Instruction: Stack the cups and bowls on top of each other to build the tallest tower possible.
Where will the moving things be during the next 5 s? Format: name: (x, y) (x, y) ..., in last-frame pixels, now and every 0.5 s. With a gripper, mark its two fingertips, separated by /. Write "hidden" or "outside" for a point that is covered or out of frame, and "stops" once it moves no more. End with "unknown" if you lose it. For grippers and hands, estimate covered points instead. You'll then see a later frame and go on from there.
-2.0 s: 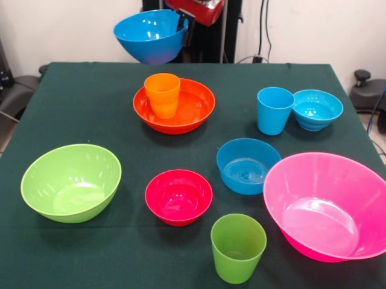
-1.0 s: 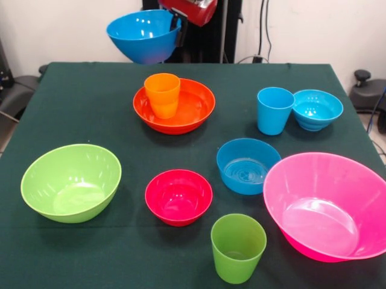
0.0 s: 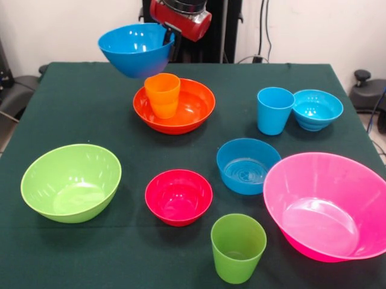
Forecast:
large blue bowl: (136, 51) (137, 51) (141, 51) (152, 54) (156, 57) (159, 60) (160, 62) (157, 64) stops
gripper: (169, 60)/(169, 60) (169, 59)/(169, 59) (174, 60)/(174, 60) (186, 63)/(186, 63) (190, 67)/(190, 67) (190, 70)/(190, 70) (191, 74)/(191, 74) (187, 76)/(187, 76) stops

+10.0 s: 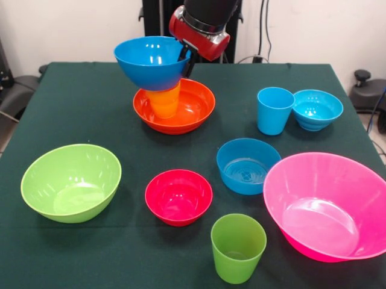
large blue bowl: (152, 63) (152, 63) (152, 63) (151, 63) (151, 63) (150, 63) (148, 63) (145, 69) (142, 84) (144, 87) (144, 88)
gripper: (182, 75)/(182, 75) (182, 75)/(182, 75) (182, 76)/(182, 76) (182, 76)/(182, 76) (182, 76)/(182, 76) (181, 76)/(181, 76) (178, 76)/(178, 76) (186, 81)/(171, 70) stops

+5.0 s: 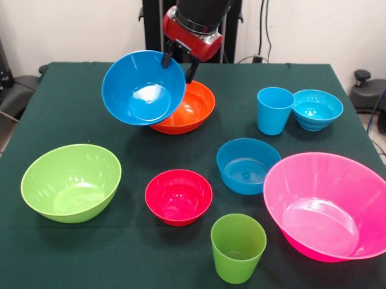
large blue bowl: (144, 88) (156, 78) (187, 87) (180, 88) (174, 89) (180, 89) (182, 88) (176, 89) (173, 89) (184, 85) (192, 82)
gripper: (184, 82)/(168, 70) (194, 65)/(177, 53) (205, 35)/(187, 23) (204, 32)/(186, 19) (203, 33)/(185, 20) (183, 43)/(166, 31) (152, 58)/(136, 46) (163, 55)/(147, 44) (166, 57)/(150, 45) (173, 61)/(157, 50) (173, 63)/(158, 52)

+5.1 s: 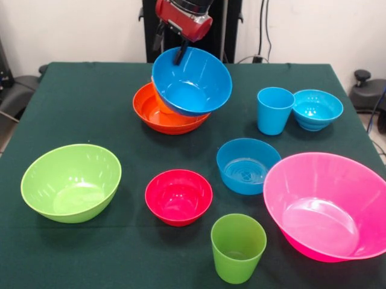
large blue bowl: (192, 81) (191, 79) (190, 78) (191, 77) (172, 78) (139, 82) (130, 82) (131, 81) (132, 81) (134, 81) (136, 81)
gripper: (173, 64)/(158, 52) (173, 65)/(158, 54) (173, 65)/(158, 54) (170, 65)/(155, 54) (155, 67)/(141, 55) (138, 67)/(124, 55) (137, 67)/(123, 55) (140, 68)/(126, 56) (141, 68)/(127, 56) (143, 68)/(129, 56) (145, 68)/(131, 57)

